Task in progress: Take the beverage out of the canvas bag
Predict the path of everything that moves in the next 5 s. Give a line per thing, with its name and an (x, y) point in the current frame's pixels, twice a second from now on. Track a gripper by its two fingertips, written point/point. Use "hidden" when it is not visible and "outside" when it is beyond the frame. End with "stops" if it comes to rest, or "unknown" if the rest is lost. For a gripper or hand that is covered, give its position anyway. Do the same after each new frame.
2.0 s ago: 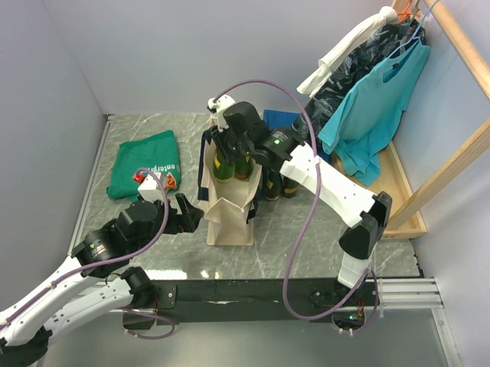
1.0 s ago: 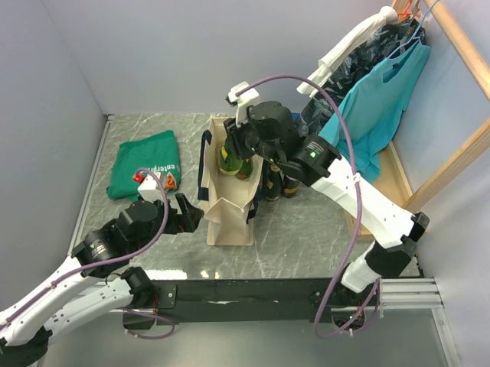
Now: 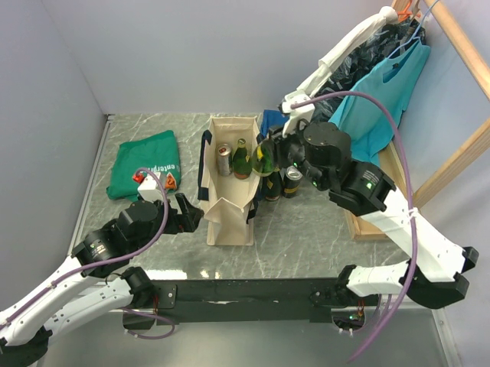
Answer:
green bottle with yellow label: (265, 158) (285, 170) (286, 188) (282, 197) (276, 200) (271, 201) (267, 201) stops
robot's right gripper: (264, 140)/(275, 135) (283, 151)/(294, 147) (285, 174)/(295, 170) (280, 183)/(289, 180) (273, 185)/(282, 183) (271, 187)/(280, 184) (270, 187)/(279, 185) (268, 188)/(277, 186) (267, 189)/(276, 187) (266, 189)/(276, 186) (260, 181)/(275, 177)

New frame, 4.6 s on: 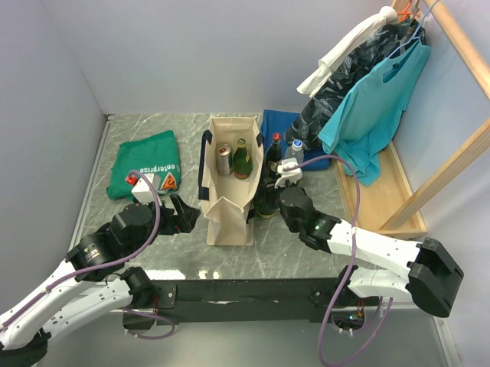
robot's right gripper: (262, 184)/(275, 181) (261, 180)/(277, 177) (261, 151)/(280, 147) (228, 130)/(245, 124) (222, 132)/(236, 127) (227, 139)/(241, 135) (230, 139)/(246, 136) (232, 140)/(248, 138) (234, 141)/(250, 139) (234, 145)/(248, 143) (237, 144)/(247, 143)

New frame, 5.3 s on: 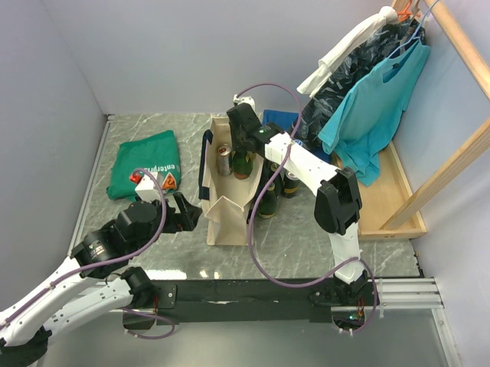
green bottle with reddish base: (242, 161) (242, 161) (243, 163) (245, 166) (244, 167) (242, 169) (239, 173) (238, 170) (241, 162) (247, 153) (258, 151)
silver drink can: (224, 159) (224, 159) (225, 159) (232, 162) (231, 161) (231, 162) (233, 161) hidden hidden (234, 161) (234, 161)
robot's right gripper: (238, 144)/(246, 143) (238, 144)/(246, 143) (239, 146)/(247, 145) (240, 147)/(248, 145) (239, 148)/(247, 146) (236, 151)/(245, 148) (234, 156)/(242, 153) (232, 153)/(240, 150) (231, 142)/(240, 138) (240, 129)/(249, 126) (248, 120)/(259, 116)

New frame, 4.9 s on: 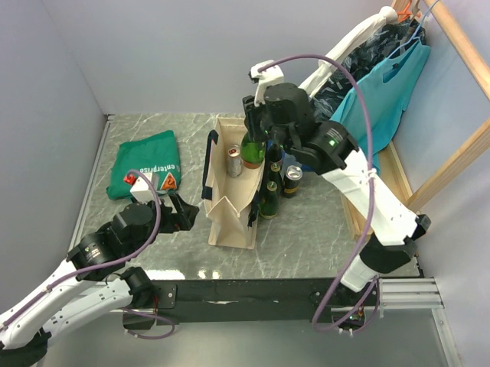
green bottle with reddish base: (253, 149) (274, 155) (301, 160) (320, 165) (321, 168) (313, 168) (311, 167) stops
robot's right gripper: (246, 121)/(257, 117) (263, 124)/(274, 121) (298, 126)/(310, 125) (322, 137)/(333, 137) (326, 146)/(335, 148) (319, 147)/(329, 148) (317, 145)/(325, 147) stops

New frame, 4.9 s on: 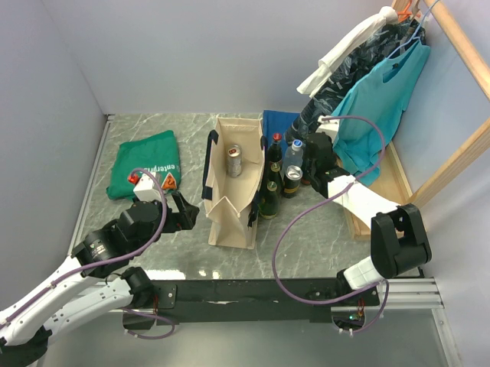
robot's right gripper: (313, 146)/(322, 148) (312, 139)/(323, 143) (315, 134)/(328, 137) (318, 127)/(333, 130) (312, 129)/(337, 132) (280, 135)/(303, 129) (235, 162)/(255, 149) (224, 186)/(240, 171) (225, 204)/(239, 186) (218, 158)/(240, 142) (225, 152)/(247, 142)

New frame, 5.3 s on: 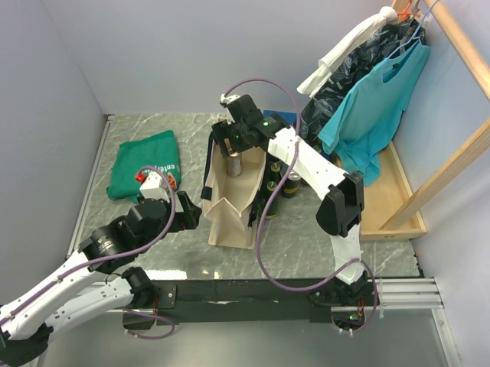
robot's right gripper: (223, 152)/(245, 144) (226, 158)/(248, 153) (224, 153)/(247, 151) (222, 153)/(244, 150) (221, 149)/(243, 144) (220, 151)/(243, 147) (222, 152)/(243, 148) (225, 153)/(241, 150) (224, 155)/(242, 151) stops

